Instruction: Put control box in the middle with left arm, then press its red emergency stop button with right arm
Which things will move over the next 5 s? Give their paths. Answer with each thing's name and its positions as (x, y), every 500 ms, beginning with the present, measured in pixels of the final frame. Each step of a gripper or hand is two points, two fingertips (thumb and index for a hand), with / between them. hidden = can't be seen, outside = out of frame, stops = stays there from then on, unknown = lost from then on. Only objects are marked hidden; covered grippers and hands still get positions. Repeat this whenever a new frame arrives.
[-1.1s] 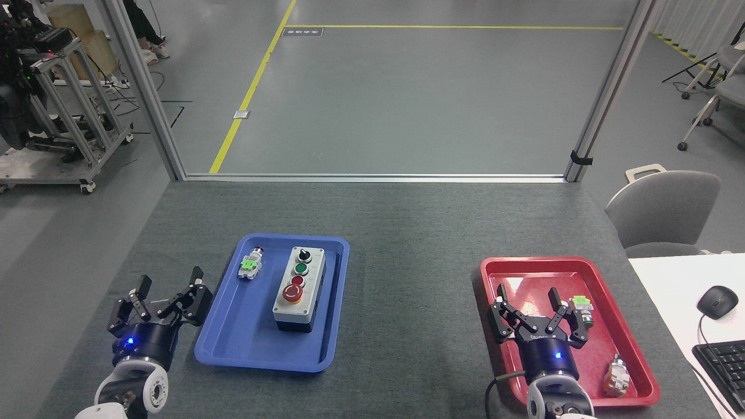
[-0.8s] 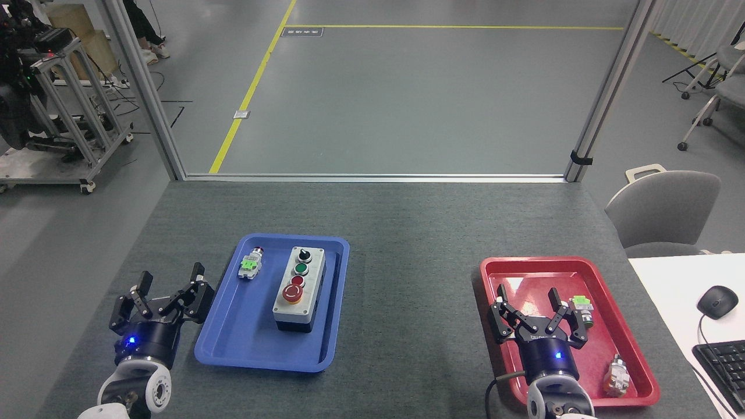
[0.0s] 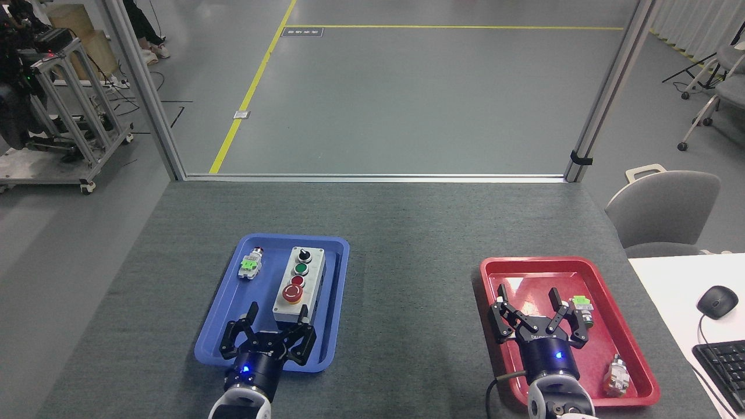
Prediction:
grey control box with buttons: (299, 289) (299, 289) (299, 289) (299, 289) (300, 288) (299, 264) (380, 279) (413, 325) stops
left robot hand: (305, 306)/(255, 304) (320, 308)/(271, 305) (319, 304)/(270, 300) (319, 300)/(271, 297) (318, 297)/(275, 295) (317, 278)/(275, 274) (396, 313)/(348, 296) (424, 357)/(378, 331) (420, 345)/(369, 323) (351, 327)/(299, 309) (280, 271)/(228, 268)
right robot hand: (501, 286)/(553, 290) (499, 287)/(552, 291) (499, 289)/(552, 292) (499, 289)/(552, 292) (501, 286)/(552, 291) (501, 284)/(553, 289) (503, 281)/(554, 285) (506, 278)/(559, 283) (513, 275)/(563, 280) (500, 282)/(533, 275) (414, 353)/(411, 298)
robot's left gripper: (255, 303)/(301, 305) (272, 304)/(316, 307) (272, 300)/(315, 302) (272, 296)/(314, 297) (291, 291)/(302, 291) (295, 271)/(295, 271) (372, 285)/(372, 285) (407, 330)/(407, 331) (391, 321)/(435, 340) (287, 305)/(334, 317) (226, 267)/(273, 268)
robot's right gripper: (549, 287)/(502, 285) (548, 288)/(501, 286) (548, 289)/(500, 287) (547, 290)/(500, 288) (548, 289)/(500, 287) (549, 287)/(501, 284) (550, 284)/(502, 281) (554, 281)/(506, 278) (565, 281)/(516, 276) (517, 263)/(517, 263) (400, 305)/(400, 305)

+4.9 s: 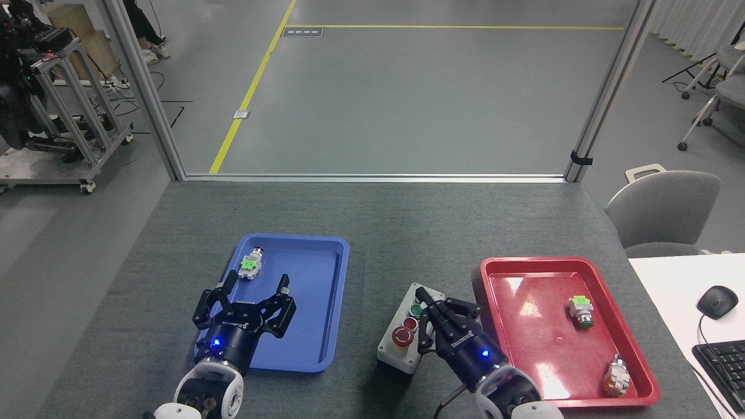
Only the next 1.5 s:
left robot hand: (285, 276)/(233, 272) (261, 256)/(210, 254) (252, 249)/(203, 250) (254, 248)/(205, 251)
right robot hand: (421, 347)/(419, 290) (397, 369)/(391, 321) (407, 363)/(403, 313) (421, 349)/(421, 294)
robot's left gripper: (233, 271)/(279, 273) (219, 251)/(265, 252) (203, 249)/(247, 244) (204, 252)/(249, 248)
robot's right gripper: (414, 293)/(414, 293) (387, 322)/(387, 322) (393, 330)/(393, 330) (490, 266)/(447, 278)

